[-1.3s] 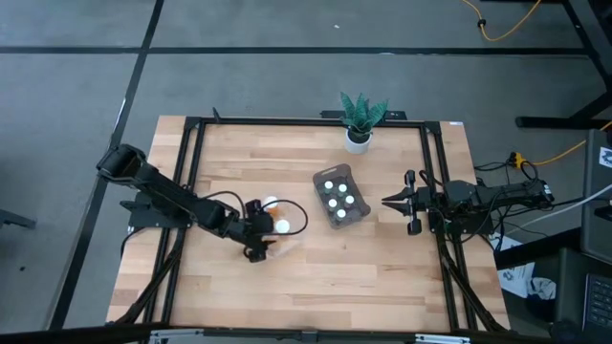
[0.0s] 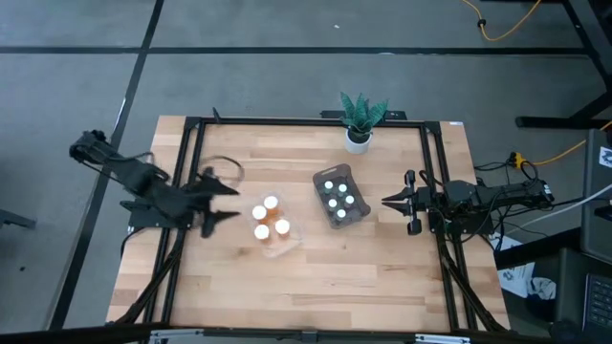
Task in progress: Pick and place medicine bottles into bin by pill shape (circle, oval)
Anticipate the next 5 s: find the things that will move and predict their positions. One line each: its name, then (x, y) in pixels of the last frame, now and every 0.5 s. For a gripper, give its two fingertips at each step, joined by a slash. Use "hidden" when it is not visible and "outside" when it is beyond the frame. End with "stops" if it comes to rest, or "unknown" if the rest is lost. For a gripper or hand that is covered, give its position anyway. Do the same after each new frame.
robot's left gripper: (240, 193)/(242, 211) (230, 186)/(228, 202) (237, 196)/(237, 212) (239, 190)/(240, 206) stops
robot's right gripper: (382, 203)/(382, 200) (382, 203)/(382, 200) (382, 203)/(382, 200) (382, 203)/(382, 200) (383, 185)/(383, 183) stops

